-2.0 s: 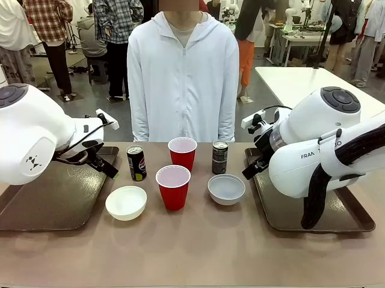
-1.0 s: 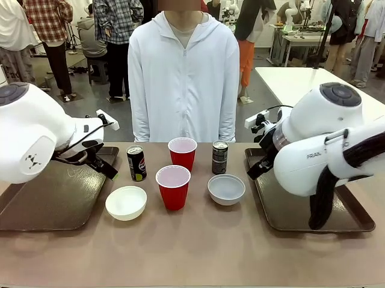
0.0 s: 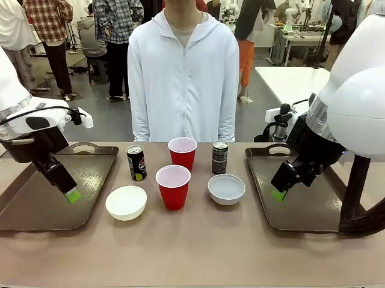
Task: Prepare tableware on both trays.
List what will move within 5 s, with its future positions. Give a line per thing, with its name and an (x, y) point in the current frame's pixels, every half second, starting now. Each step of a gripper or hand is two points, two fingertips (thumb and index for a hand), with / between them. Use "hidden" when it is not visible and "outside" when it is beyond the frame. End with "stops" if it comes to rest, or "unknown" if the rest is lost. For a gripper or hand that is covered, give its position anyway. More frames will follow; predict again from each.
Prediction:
red plastic cup: (182, 154) (182, 154) (182, 154) (182, 154) (182, 154) (182, 154) (182, 153) (181, 151) (188, 121) (196, 84) (253, 104)
hand on the right: outside outside outside outside outside (202, 126)/(202, 130) (193, 135)/(197, 140) (182, 147)/(191, 152) (185, 120)/(191, 126) (191, 84)/(192, 91) (243, 102)/(252, 107)
robot's left gripper: (75, 200)/(60, 184) (59, 172)/(50, 175) (8, 163)/(6, 179) outside outside outside outside outside (47, 156)/(15, 157) (93, 197)/(62, 185) (122, 189)/(95, 183)
robot's right gripper: (305, 184)/(278, 197) (324, 179)/(301, 169) outside/(377, 164) outside outside stops

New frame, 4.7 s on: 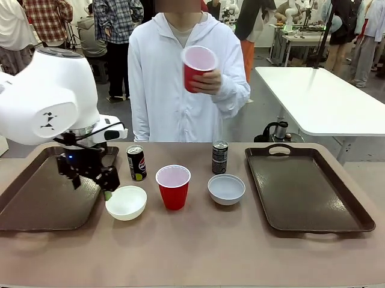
red plastic cup: (199, 69) (289, 127) (307, 150) (307, 154) stops
black Pepsi can: (137, 163) (137, 163) (137, 163) (137, 163) (137, 163) (137, 163) (137, 163) (137, 163) (138, 163) (131, 159) (102, 157)
white bowl: (126, 203) (126, 203) (126, 203) (126, 203) (126, 203) (128, 202) (126, 192) (118, 176) (92, 159) (59, 148) (28, 163)
hand on the left: outside outside outside outside outside outside outside (152, 128)/(151, 134) (150, 144)/(143, 150) (141, 151)/(131, 157) (112, 149)/(99, 154)
hand on the right: (194, 70)/(193, 77) (275, 124)/(292, 126) (288, 148)/(308, 147) (269, 140)/(275, 139) outside outside outside outside outside outside outside
robot's left gripper: (110, 198)/(81, 188) (125, 187)/(98, 182) (125, 195)/(101, 190) (126, 202)/(108, 198) (119, 203)/(113, 201) (116, 201)/(115, 200) (113, 193)/(112, 193) (105, 174)/(104, 174) (88, 166)/(87, 166) (42, 149)/(40, 149) (29, 162)/(28, 162)

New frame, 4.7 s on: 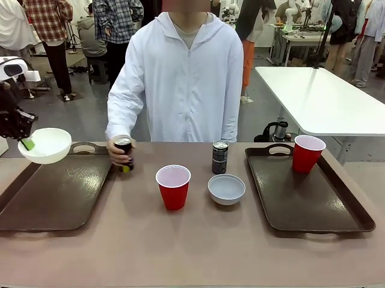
black Pepsi can: (124, 155) (88, 158) (66, 159) stops
white bowl: (45, 146) (17, 174) (0, 190) (11, 183) (31, 180) (45, 189) (57, 196) stops
hand on the left: (135, 146)/(125, 152) (96, 151)/(82, 155) (68, 143)/(58, 146) (62, 124)/(59, 129) outside outside outside outside outside outside outside
robot's left gripper: (32, 149)/(30, 149) (18, 177)/(17, 177) outside outside (21, 180)/(20, 180) (39, 191)/(38, 191) (53, 197)/(36, 197) (48, 195)/(29, 195) (21, 186)/outside (21, 187)/outside (20, 181)/outside

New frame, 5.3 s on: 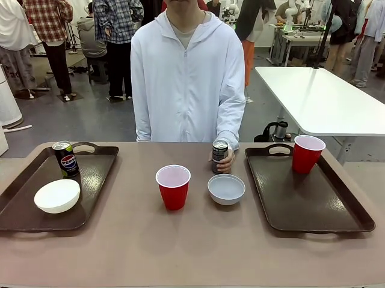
dark gray can: (220, 157) (203, 130) (174, 59) (211, 97) (248, 135) (285, 172) stops
hand on the right: (209, 160)/(219, 162) (196, 130)/(203, 134) (170, 58)/(164, 62) (205, 98)/(207, 100) (239, 137)/(249, 137) (274, 177)/(292, 175) (259, 145)/(273, 149) outside outside outside outside
robot's right gripper: outside (361, 166)/(334, 147) (298, 158)/(266, 153) (298, 156)/(267, 151) (302, 178)/(270, 179) outside/(350, 199) (362, 184)/(321, 187) (298, 174)/(264, 177) (263, 167)/(233, 170) (258, 167)/(231, 166) (254, 181)/(228, 180)

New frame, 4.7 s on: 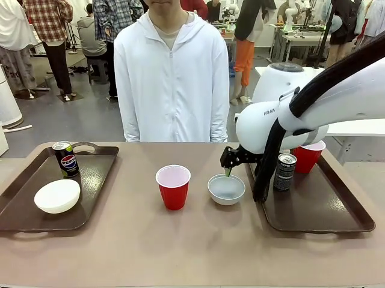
red plastic cup: (173, 187) (173, 187) (173, 187) (173, 187) (173, 187) (172, 177) (155, 150) (135, 119) (117, 127) (99, 143) (89, 153)
gray bowl: (226, 190) (226, 190) (226, 190) (224, 190) (227, 184) (251, 177) (288, 175) (328, 173) (328, 172) (319, 171) (314, 171)
hand on the left: outside outside outside (150, 140)/(147, 148) (168, 170)/(152, 195) (176, 169)/(158, 191) (164, 142)/(145, 165) (147, 109)/(128, 137) (122, 111)/(108, 131) (96, 122)/(88, 130) (80, 128)/(76, 130)
robot's right gripper: (255, 175)/(228, 174) (254, 182)/(228, 181) (239, 190)/(232, 190) (235, 189)/(235, 189) (240, 184)/(239, 185) (268, 175)/(266, 175) (301, 187)/(300, 187) (347, 175)/(346, 175) (346, 164)/(344, 164) (328, 173)/(327, 173) (328, 173)/(326, 172)

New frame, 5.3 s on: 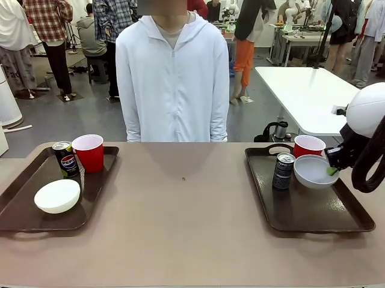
gray bowl: (316, 172) (334, 181) (329, 200) stops
robot's right gripper: (332, 173)/(330, 173) (351, 181)/(350, 181) (350, 200)/(338, 200) (353, 196)/(336, 195) (362, 175)/(332, 175) (370, 163)/(339, 163) (369, 166)/(338, 166) (370, 165)/(338, 165) outside/(375, 152) outside outside

